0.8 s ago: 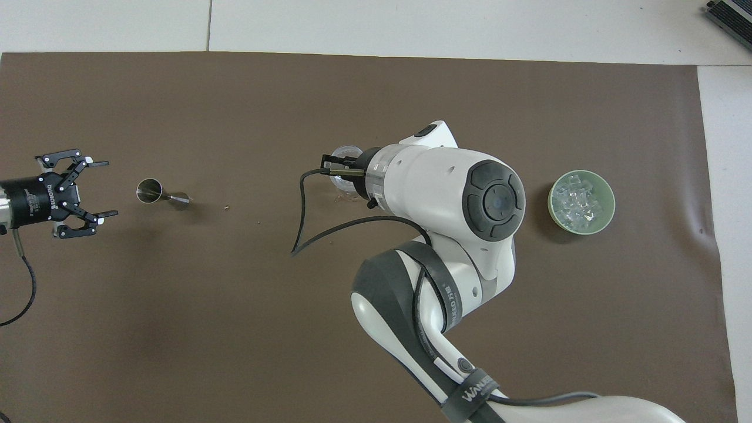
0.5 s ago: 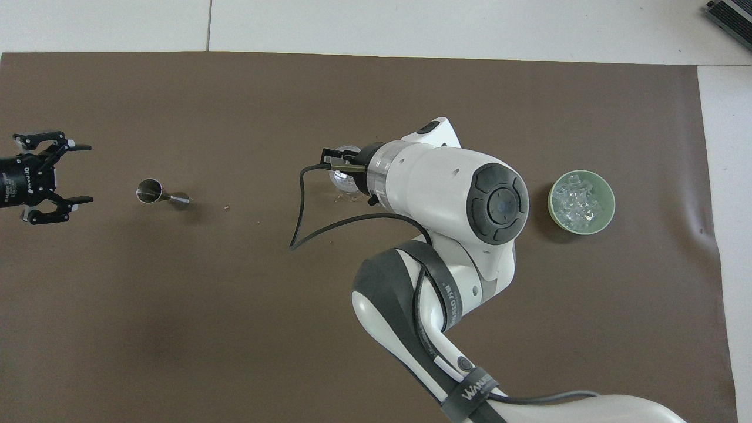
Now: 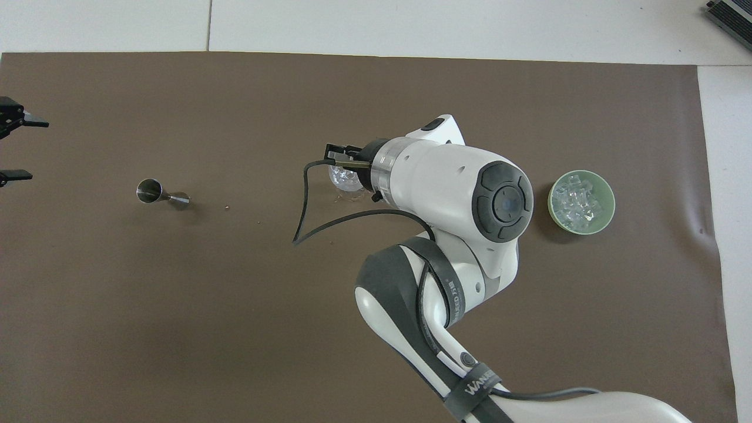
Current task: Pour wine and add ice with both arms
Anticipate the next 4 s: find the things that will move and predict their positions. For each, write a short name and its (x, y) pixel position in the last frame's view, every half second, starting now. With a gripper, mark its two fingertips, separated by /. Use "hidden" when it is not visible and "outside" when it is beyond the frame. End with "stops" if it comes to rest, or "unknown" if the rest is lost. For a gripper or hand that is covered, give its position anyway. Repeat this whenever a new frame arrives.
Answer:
robot's left gripper: (42, 123)/(28, 172) (71, 116)/(38, 156) (62, 125)/(6, 151) (74, 167)/(7, 171) (80, 187)/(12, 189) (81, 207)/(14, 209) (73, 208)/(5, 211) stops
robot's right gripper: (355, 156)/(332, 152) (400, 147)/(365, 136) (517, 153)/(467, 145) (612, 190)/(552, 185) (664, 204)/(595, 203) (724, 193)/(648, 189) (701, 183)/(630, 179) (701, 189)/(631, 185) (701, 189)/(632, 185)

